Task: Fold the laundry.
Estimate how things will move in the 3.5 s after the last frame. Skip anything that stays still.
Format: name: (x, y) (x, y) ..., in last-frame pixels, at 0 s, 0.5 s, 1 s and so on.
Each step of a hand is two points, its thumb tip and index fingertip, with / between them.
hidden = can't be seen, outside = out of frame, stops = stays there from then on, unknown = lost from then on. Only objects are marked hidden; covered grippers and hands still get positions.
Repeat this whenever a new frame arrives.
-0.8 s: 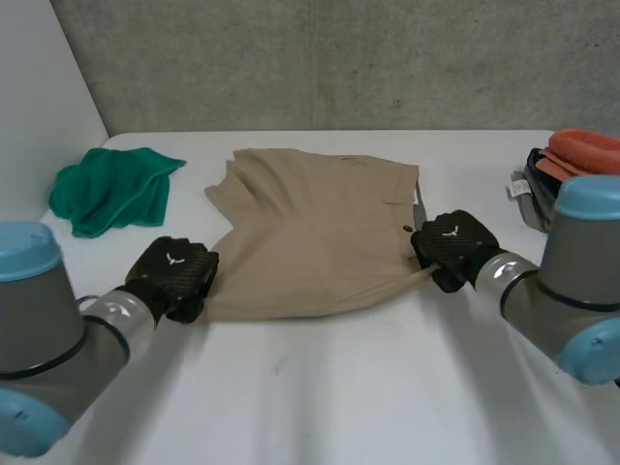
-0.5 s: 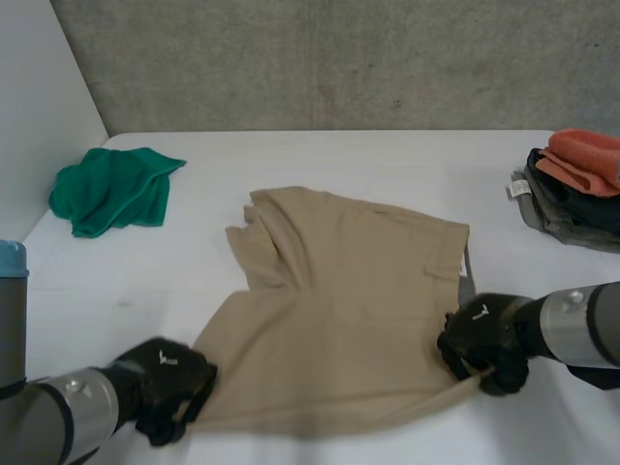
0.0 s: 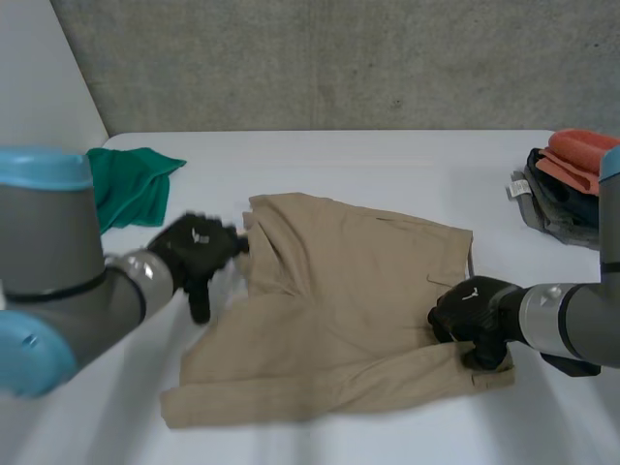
tan shorts: (335, 319) (335, 319) (329, 319) (325, 319) (325, 319) (323, 320) (321, 319) (318, 319)
left black-gloved robot hand: (201, 320)/(245, 247) (240, 267)/(264, 233) (221, 252)/(234, 229) (206, 240)/(212, 222) (209, 241)/(221, 209) (207, 262)/(224, 221) (200, 314)/(220, 269) (192, 367)/(216, 317)
right black-gloved robot hand: (465, 360)/(445, 342) (465, 370)/(447, 350) (463, 370)/(446, 353) (462, 371)/(446, 357) (462, 376)/(445, 361) (460, 374)/(444, 359) (455, 361)/(441, 347) (450, 349)/(438, 335)

